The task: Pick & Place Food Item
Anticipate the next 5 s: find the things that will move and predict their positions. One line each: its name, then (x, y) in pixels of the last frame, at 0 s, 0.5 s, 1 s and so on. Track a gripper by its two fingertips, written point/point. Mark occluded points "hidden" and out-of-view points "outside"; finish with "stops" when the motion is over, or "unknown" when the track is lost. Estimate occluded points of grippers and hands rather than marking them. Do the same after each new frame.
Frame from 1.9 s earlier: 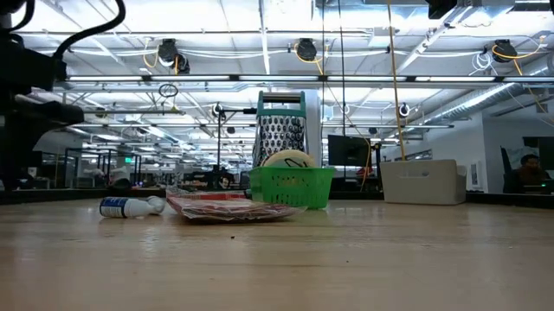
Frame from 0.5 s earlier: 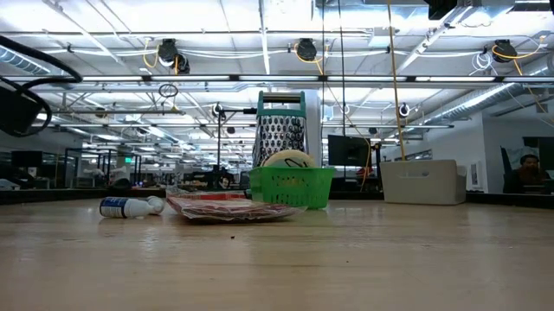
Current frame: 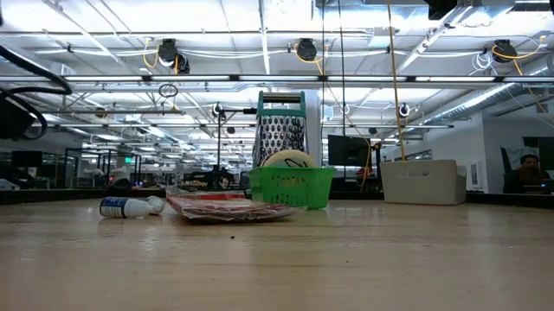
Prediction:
dark tube with blue ends: hidden hidden hidden hidden hidden hidden hidden (200, 23) (208, 22) (219, 21) (225, 21)
robot's left gripper: outside outside outside outside outside outside outside (182, 37)/(180, 15) (178, 35)/(173, 12) (206, 33)/(203, 12) (215, 34)/(212, 14)
robot's right gripper: outside outside outside outside outside outside (372, 3)/(361, 18) (313, 25)/(301, 30) (238, 28)/(236, 27) (230, 24)/(227, 24) (231, 32)/(228, 30)

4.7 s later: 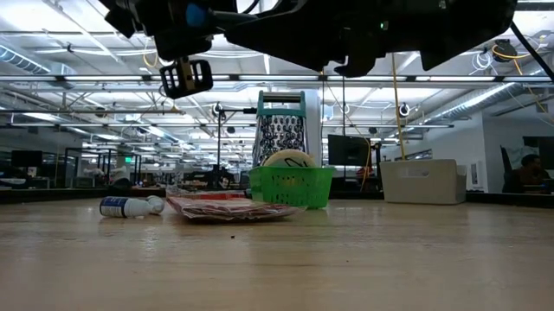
robot's left gripper: (213, 30)/(209, 9) (215, 34)/(212, 15) (224, 40)/(219, 12) (243, 63)/(233, 12) (256, 101)/(265, 76) (256, 101)/(266, 77) (256, 101)/(266, 78) (256, 102)/(266, 78) (256, 102)/(266, 78) (239, 117)/(247, 95) (175, 137)/(162, 121)
robot's right gripper: (231, 31)/(227, 28) (230, 31)/(228, 30) (231, 30)/(230, 30) (284, 7)/(278, 12) outside outside outside outside outside outside outside

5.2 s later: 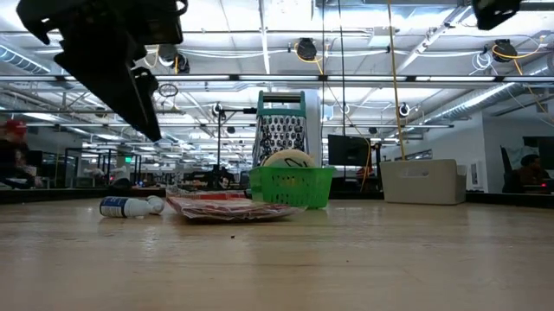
white dropper bottle with blue label: (127, 207) (127, 207) (127, 207) (127, 207) (127, 207) (127, 208) (177, 136) (267, 3) (293, 48) (286, 45) hidden
robot's left gripper: (163, 138)/(151, 127) (137, 189)/(128, 185) (140, 191)/(120, 193) (138, 193)/(117, 194) (139, 218)/(119, 226) (134, 225)/(123, 229) (198, 140)/(195, 137) outside (304, 48)/(305, 35) (305, 43)/(306, 29) (304, 44)/(305, 28)
robot's right gripper: outside outside outside outside outside outside outside (370, 22)/(365, 29) (349, 42)/(343, 37) (295, 36)/(292, 27) (271, 42)/(267, 32)

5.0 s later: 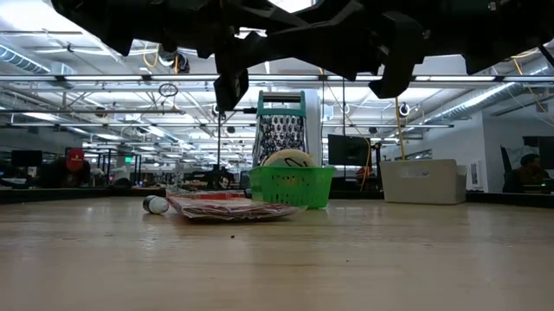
robot's left gripper: (304, 44)/(305, 28) (305, 37)/(306, 21) (307, 44)/(308, 5) (305, 11)/outside (299, 19)/outside (298, 24)/outside (297, 27)/outside stops
robot's right gripper: (271, 42)/(267, 32) (271, 46)/(268, 41) (271, 53)/(269, 49) (281, 90)/(279, 88) outside outside outside outside outside outside outside

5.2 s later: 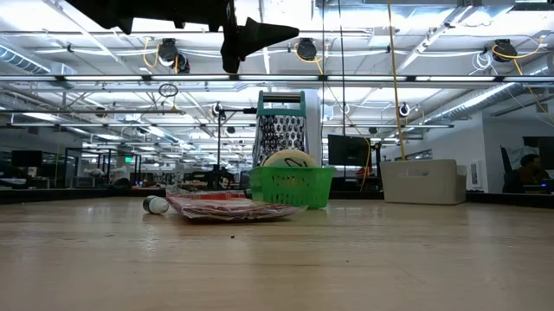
white dropper bottle with dark label: (155, 205) (155, 205) (155, 205) (155, 205) (139, 205) (118, 206) (117, 206) (114, 207) (222, 118) (277, 62) (276, 58)
robot's left gripper: (297, 30)/outside (291, 24)/outside (191, 144)/(161, 135) (173, 165)/(136, 173) (165, 210)/(118, 218) (135, 218)/(94, 223) (105, 222)/(67, 228) (126, 218)/(111, 221) (217, 133)/(212, 130) (277, 78)/(276, 69) (276, 73)/(275, 63)
robot's right gripper: outside outside outside outside outside outside outside outside (368, 38)/(359, 44) (306, 81)/(299, 63) (270, 80)/(269, 63)

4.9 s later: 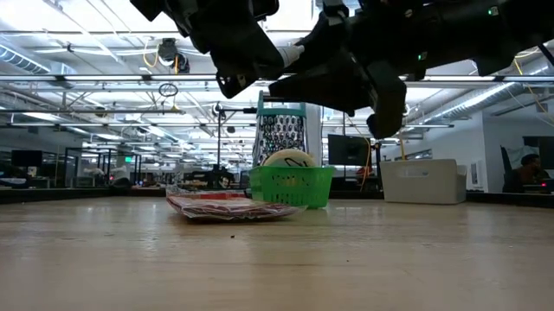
white dropper bottle with dark label: (276, 60) (275, 54) hidden hidden hidden (329, 21) (413, 100) (497, 179) (539, 216) (535, 217) hidden
robot's left gripper: (277, 73)/(275, 63) (275, 71)/(273, 61) (275, 75)/(274, 65) (273, 72)/(272, 62) (278, 79)/(274, 67) (290, 89)/(287, 59) (299, 79)/(299, 46) (303, 78)/(312, 50) stops
robot's right gripper: (272, 87)/(270, 68) (272, 67)/(270, 53) (275, 58)/(272, 41) (274, 59)/(272, 49) (274, 60)/(273, 56) (323, 1)/(320, 1) outside outside outside/(511, 199) (545, 227)/(523, 223) outside

